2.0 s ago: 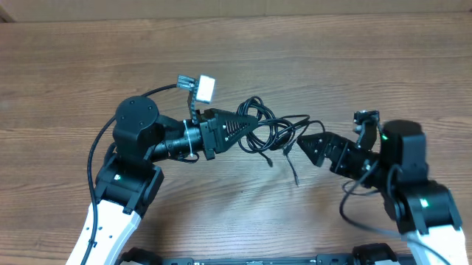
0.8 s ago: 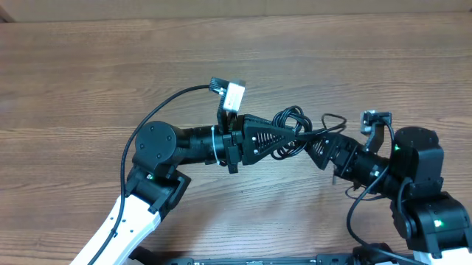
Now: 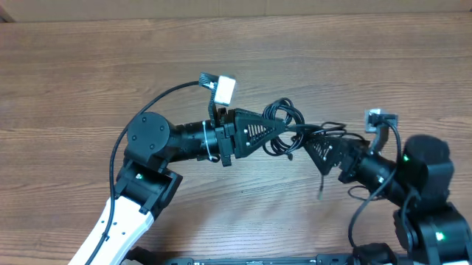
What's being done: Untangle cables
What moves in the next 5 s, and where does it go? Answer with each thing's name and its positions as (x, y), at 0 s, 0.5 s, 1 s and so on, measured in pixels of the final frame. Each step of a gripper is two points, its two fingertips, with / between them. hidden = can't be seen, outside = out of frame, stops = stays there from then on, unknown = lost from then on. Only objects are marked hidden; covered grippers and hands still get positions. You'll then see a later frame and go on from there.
thick black USB cable: (286, 129) (286, 120) (285, 122) (278, 123) (272, 128) (267, 141) (256, 121) (252, 132) (243, 124) (238, 103) (257, 108)
thin black cable: (324, 140) (324, 131) (320, 134) (309, 136) (298, 140) (294, 156) (285, 135) (279, 135) (273, 127) (271, 114) (285, 125)
robot's left gripper: (284, 127)/(285, 127) (284, 114)/(284, 114) (284, 116)/(284, 116) (292, 128)/(292, 129) (269, 126)/(269, 126) (270, 144)/(270, 144) (250, 107)/(250, 107) (247, 122)/(247, 123) (200, 121)/(200, 121) (233, 90)/(233, 90) (246, 88)/(246, 89)
robot's right gripper: (304, 139)/(326, 139) (320, 140)/(343, 143) (320, 137)/(343, 139) (328, 134)/(358, 143) (292, 192)/(307, 160) (292, 179)/(309, 140) (293, 194)/(311, 173) (296, 197)/(297, 159) (296, 154)/(314, 143) (286, 179)/(300, 162) (295, 208)/(286, 172)

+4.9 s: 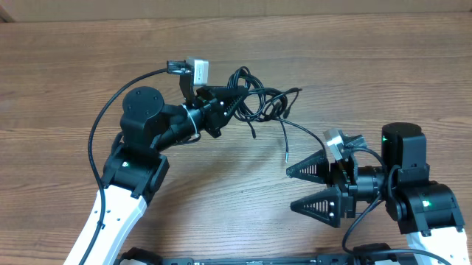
thick black USB cable: (254, 99) (265, 142) (268, 164) (276, 174) (293, 177) (301, 170) (300, 141) (303, 127) (306, 126) (308, 120) (309, 103)
thin black cable: (284, 114) (291, 171) (285, 191) (289, 197) (303, 201) (311, 198) (309, 183) (309, 177) (308, 175) (303, 165) (303, 154)
robot's left gripper: (246, 90)/(246, 91) (262, 135)/(262, 135) (269, 163)/(269, 164) (278, 178)/(278, 178) (301, 186)/(301, 186) (297, 142)/(304, 202) (230, 136)/(260, 191) (242, 112)/(276, 163) (269, 90)/(290, 141) (290, 112)/(290, 112) (290, 101)/(293, 107)
robot's right gripper: (293, 206)/(287, 173) (288, 164)/(293, 125) (297, 138)/(322, 117) (300, 197)/(305, 150) (301, 197)/(299, 169) (301, 185)/(301, 185) (297, 136)/(297, 136) (299, 130)/(299, 130) (304, 139)/(304, 139) (303, 131)/(303, 131) (303, 126)/(303, 125)

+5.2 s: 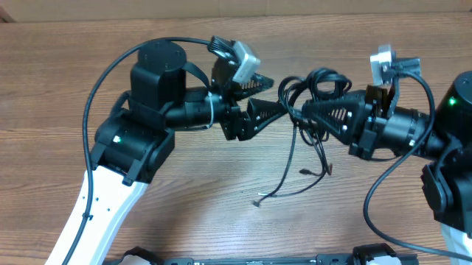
thick black USB cable: (311, 96) (301, 65) (303, 73) (304, 81) (303, 74) (301, 71) (300, 73) (302, 77) (274, 82) (276, 103) (276, 107)
thin black cable: (305, 152) (295, 123) (293, 131) (292, 137) (283, 131) (280, 130) (284, 134) (284, 136) (263, 135) (261, 148) (265, 150)
robot's left gripper: (275, 85)/(289, 109) (274, 86)/(288, 127) (266, 63)/(289, 99) (289, 65)/(300, 86) (304, 65)/(305, 65) (262, 49)/(262, 49) (256, 52)/(268, 81) (286, 70)/(291, 77) (279, 74)/(279, 74) (265, 97)/(265, 97) (274, 104)/(274, 104)
robot's right gripper: (307, 103)/(307, 103) (296, 76)/(296, 76) (294, 91)/(294, 90) (294, 98)/(294, 98) (293, 98)/(293, 98) (291, 93)/(291, 93) (291, 94)/(291, 94) (291, 95)/(291, 95) (288, 106)/(303, 94) (289, 131)/(305, 89) (295, 119)/(295, 118)

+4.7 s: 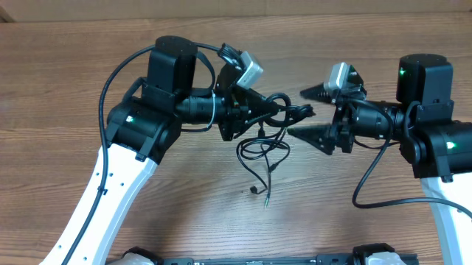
thick black USB cable: (281, 113) (273, 103) (262, 94) (241, 86) (243, 88) (280, 104) (269, 90) (257, 84) (260, 97) (245, 100) (230, 103)
thin black cable: (263, 155) (266, 146) (262, 137) (236, 125) (235, 126) (271, 146) (263, 140) (259, 125) (264, 115) (246, 121) (228, 127)
robot's left gripper: (277, 109)/(277, 109) (269, 92)/(269, 92) (249, 89)/(249, 89) (240, 80)/(241, 80) (240, 86)/(240, 86) (276, 96)/(276, 97) (241, 88)/(242, 88) (236, 80)/(236, 80) (268, 75)/(268, 75) (297, 94)/(297, 94) (238, 71)/(239, 71)
robot's right gripper: (291, 129)/(300, 96) (296, 114)/(296, 114) (295, 92)/(296, 92) (312, 90)/(318, 91) (290, 121)/(309, 87) (296, 115)/(297, 111) (297, 98)/(297, 98) (291, 112)/(316, 87) (292, 114)/(319, 95) (300, 94)/(333, 90) (336, 91)/(378, 98)

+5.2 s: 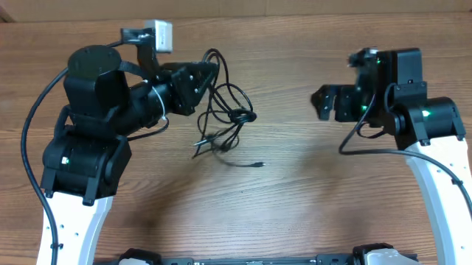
thick black USB cable: (223, 105) (234, 106) (252, 109) (259, 121) (260, 126) (258, 122) (256, 120) (253, 118) (238, 113) (247, 115) (252, 117)
thin black cable: (221, 129) (228, 128) (245, 125) (252, 135) (253, 141) (251, 140) (251, 139) (251, 138) (248, 138) (251, 139) (253, 141)
robot's left gripper: (217, 67)/(217, 67) (215, 68)/(215, 68) (248, 62)/(249, 62) (237, 69)/(266, 77) (252, 106)/(259, 125) (261, 101)/(267, 118) (271, 109)/(272, 110) (265, 96)/(265, 96) (245, 88)/(245, 88) (254, 94)/(255, 94) (243, 99)/(244, 99)
robot's right gripper: (313, 100)/(350, 99) (283, 141)/(286, 100) (278, 126)/(278, 118) (279, 123)/(279, 123) (277, 116)/(277, 116) (276, 111)/(276, 111) (277, 113)/(277, 113) (271, 120)/(273, 101) (272, 101)/(283, 87) (265, 98)/(266, 98) (262, 97)/(262, 97)

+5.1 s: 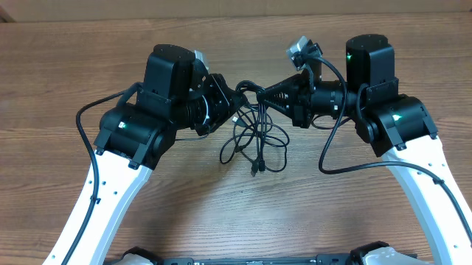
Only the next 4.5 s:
thick black USB cable: (253, 117) (254, 111) (268, 107) (259, 121) (256, 112) (254, 111) (244, 115) (245, 124) (252, 127) (236, 121)
thin black cable: (254, 141) (254, 141) (263, 139) (251, 143) (251, 141) (249, 141) (239, 142) (236, 143) (232, 142) (218, 144)
robot's left gripper: (243, 99)/(243, 98) (248, 90)/(248, 90) (234, 87)/(242, 83) (243, 85)/(248, 84) (242, 96)/(253, 93) (248, 91)/(249, 91) (236, 93)/(237, 93) (243, 105)/(243, 105) (250, 110)/(250, 110) (213, 110)/(213, 110)
robot's right gripper: (262, 95)/(262, 95) (273, 87)/(273, 87) (283, 84)/(283, 84) (266, 99)/(266, 99) (269, 87)/(269, 87) (264, 92)/(264, 92) (261, 102)/(286, 82) (255, 119)/(263, 96) (261, 102)/(261, 102) (291, 76)/(291, 76)

